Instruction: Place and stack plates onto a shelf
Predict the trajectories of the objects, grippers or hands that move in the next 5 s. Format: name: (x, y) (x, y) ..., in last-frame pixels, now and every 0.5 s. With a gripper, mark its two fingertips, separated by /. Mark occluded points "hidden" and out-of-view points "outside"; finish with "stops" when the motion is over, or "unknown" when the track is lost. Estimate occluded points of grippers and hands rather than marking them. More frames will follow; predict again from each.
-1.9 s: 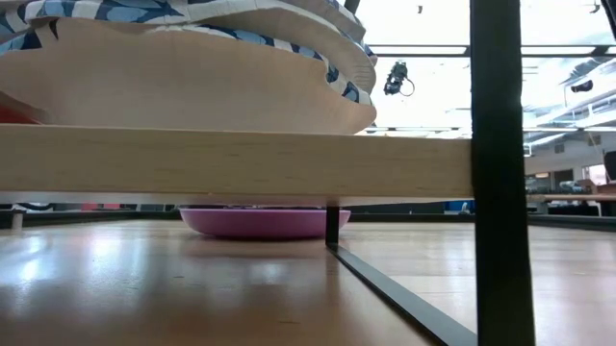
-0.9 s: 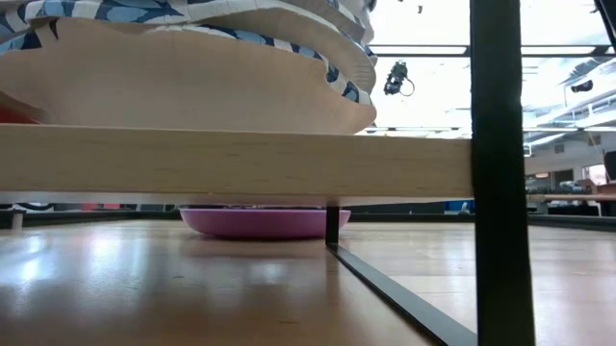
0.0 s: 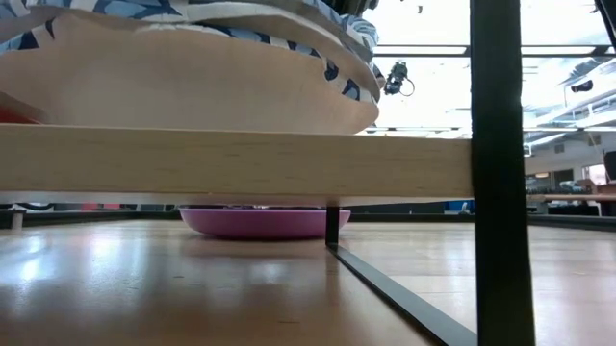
stack of blue-patterned paper plates: (179, 61) (178, 59) (178, 57) (181, 57) (185, 58) (185, 58) (193, 61) (204, 64) stops
robot's left gripper: (122, 149)/(112, 145) (124, 148)/(114, 144) (124, 148)/(114, 144) (124, 148)/(114, 144) (125, 148)/(115, 144) (127, 147)/(118, 143) (128, 147)/(118, 143) (130, 146)/(121, 142) (197, 111)/(192, 102) (242, 84)/(244, 75) (244, 116)/(250, 110)
robot's right gripper: outside/(291, 17) (279, 5)/(276, 37) (268, 30)/(268, 53) (274, 67)/(274, 87) (250, 44)/(250, 66) (256, 45)/(252, 66) (278, 77)/(271, 94) (273, 69)/(266, 87) (286, 12)/(278, 33) outside/(354, 4) (402, 46)/(396, 58)

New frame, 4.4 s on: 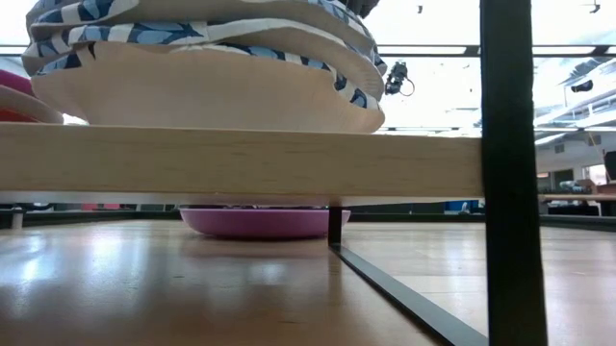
robot's left gripper: (237, 85)/(238, 76) (245, 104)/(251, 98) (238, 162)/(245, 159) (228, 202)/(235, 201) (221, 221)/(227, 220) (226, 219)/(228, 218) (233, 180)/(233, 180) (244, 77)/(245, 76) outside outside outside
robot's right gripper: outside (398, 34)/(391, 47) (413, 98)/(408, 108) (422, 134)/(418, 143) (417, 130)/(413, 140) (416, 129)/(413, 139) (416, 128)/(412, 138) (413, 124)/(409, 134) stops

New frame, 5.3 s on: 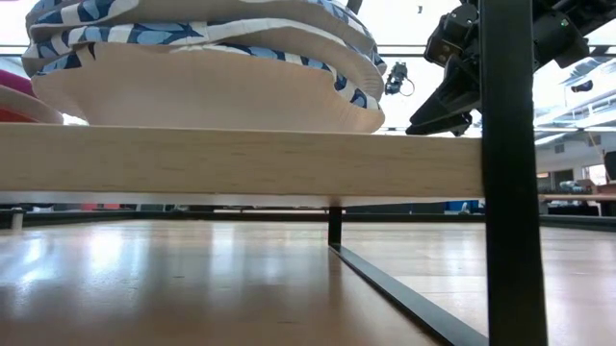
robot's left gripper: outside (32, 61)/(28, 59) (34, 67)/(30, 65) (50, 74)/(15, 58) (147, 62)/(121, 52) outside outside outside (140, 4)/outside (133, 12)/outside (137, 29)/(124, 12)
robot's right gripper: (410, 120)/(407, 131) (410, 120)/(407, 131) (410, 120)/(407, 131) (410, 120)/(407, 131) (386, 81)/(383, 94) outside/(369, 9) outside outside outside outside outside

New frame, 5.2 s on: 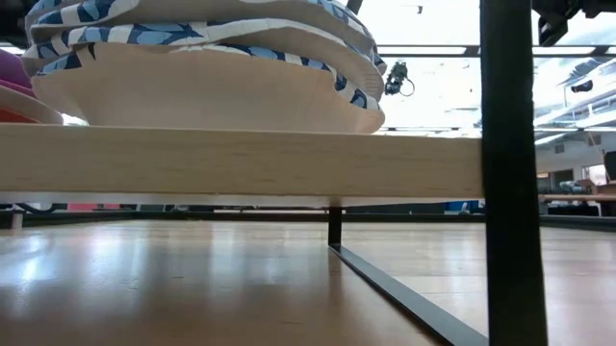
robot's left gripper: (143, 28)/(127, 10) (156, 53)/(142, 38) (161, 67)/(147, 54) (161, 66)/(147, 56) (160, 73)/(146, 62) (161, 76)/(147, 69) (165, 79)/(154, 75) (168, 87)/(158, 81) (169, 74)/(159, 68) stops
robot's right gripper: outside outside/(496, 12) (481, 46)/(474, 59) (475, 71)/(469, 83) (476, 91)/(469, 100) stops

